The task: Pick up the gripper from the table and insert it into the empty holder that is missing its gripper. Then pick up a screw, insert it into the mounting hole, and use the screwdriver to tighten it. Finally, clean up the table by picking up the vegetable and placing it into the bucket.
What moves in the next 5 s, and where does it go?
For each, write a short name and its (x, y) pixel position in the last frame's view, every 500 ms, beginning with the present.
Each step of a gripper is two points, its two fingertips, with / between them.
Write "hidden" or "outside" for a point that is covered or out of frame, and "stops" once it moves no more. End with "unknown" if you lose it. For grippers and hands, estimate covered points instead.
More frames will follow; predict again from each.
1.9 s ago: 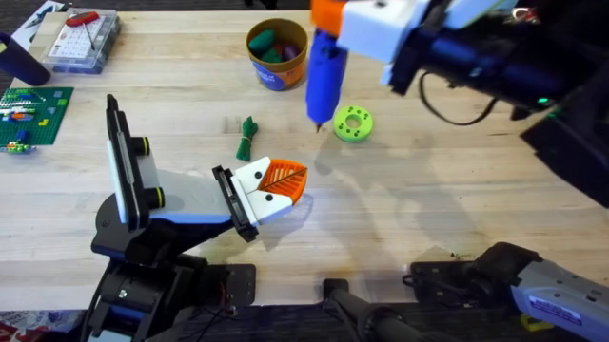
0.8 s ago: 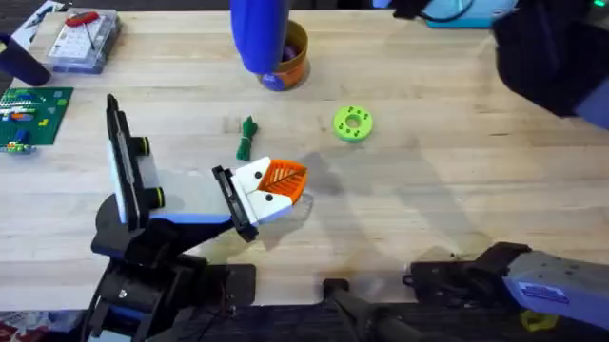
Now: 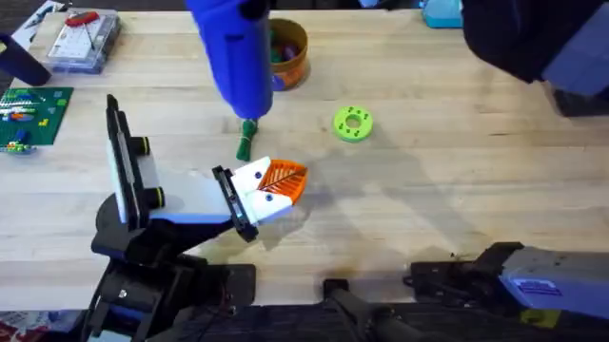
blue electric screwdriver: (226, 11) (214, 21) (217, 25) (225, 49) (217, 62) (217, 63) (221, 73) (219, 77) (217, 80) stops
right gripper: outside (179, 0)/(186, 0) (179, 3)/(186, 0) (190, 33)/(196, 0) (199, 73)/(202, 29) (201, 78)/(203, 34) (205, 89)/(206, 45) (204, 94)/(205, 50) (202, 95)/(203, 51) (199, 98)/(200, 55) (201, 100)/(202, 57)

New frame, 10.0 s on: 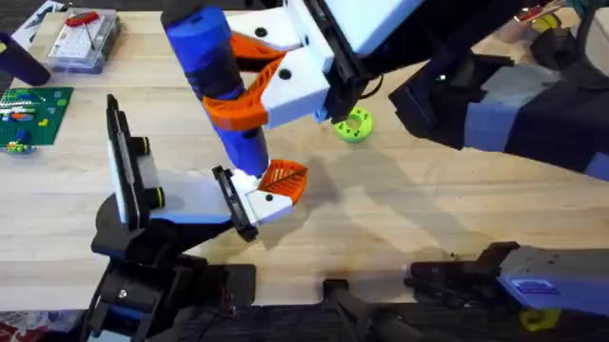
blue electric screwdriver: (219, 88) (220, 90) (220, 90) (221, 91) (220, 59) (298, 53) (377, 47) (455, 41) (443, 90) (435, 115) (434, 116)
right gripper: (204, 103)/(205, 60) (205, 105)/(206, 62) (205, 105)/(206, 62) (206, 105)/(207, 63) (203, 76)/(206, 30) (277, 67)/(281, 31) (350, 58)/(357, 32) (424, 49)/(433, 33) (417, 100)/(425, 83) (410, 124)/(419, 107) (408, 130)/(418, 103)

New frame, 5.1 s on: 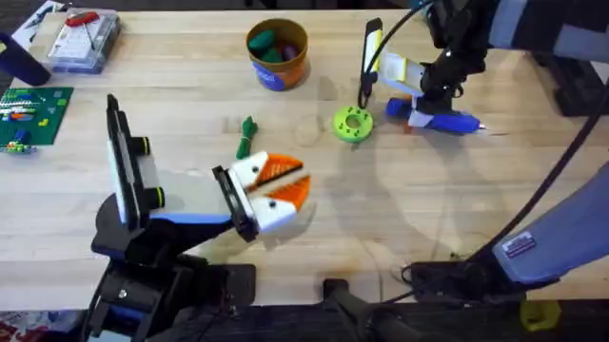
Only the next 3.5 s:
left gripper: (303, 163)/(310, 176) (284, 138)/(317, 180) (246, 111)/(274, 128) (238, 95)/(247, 101) (239, 100)/(249, 105) (240, 103)/(249, 107) (234, 108)/(243, 114) (237, 111)/(249, 120)
right gripper: (407, 131)/(419, 102) (401, 115)/(412, 86) (422, 84)/(448, 56) (446, 109)/(488, 78) (448, 117)/(489, 86) (448, 120)/(490, 89) (445, 121)/(488, 93) (445, 113)/(504, 96)

